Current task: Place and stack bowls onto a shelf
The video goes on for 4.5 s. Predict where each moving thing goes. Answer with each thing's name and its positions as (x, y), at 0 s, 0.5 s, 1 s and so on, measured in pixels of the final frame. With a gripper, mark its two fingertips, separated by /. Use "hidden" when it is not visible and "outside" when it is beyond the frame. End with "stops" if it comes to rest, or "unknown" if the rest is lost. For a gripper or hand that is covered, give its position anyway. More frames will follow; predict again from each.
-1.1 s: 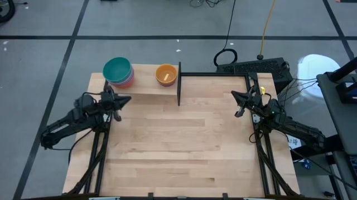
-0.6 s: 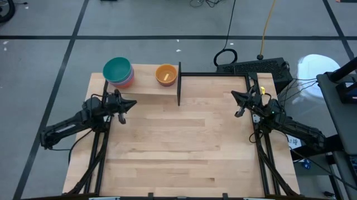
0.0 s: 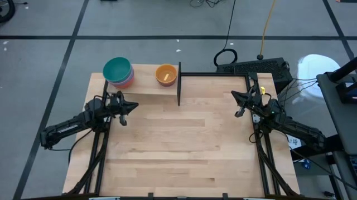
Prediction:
robot's left gripper: (139, 105)/(139, 105) (139, 108)/(139, 109) (139, 112)/(139, 113) stops
robot's right gripper: (230, 93)/(230, 93) (229, 95)/(229, 95) (226, 100)/(226, 100) stops

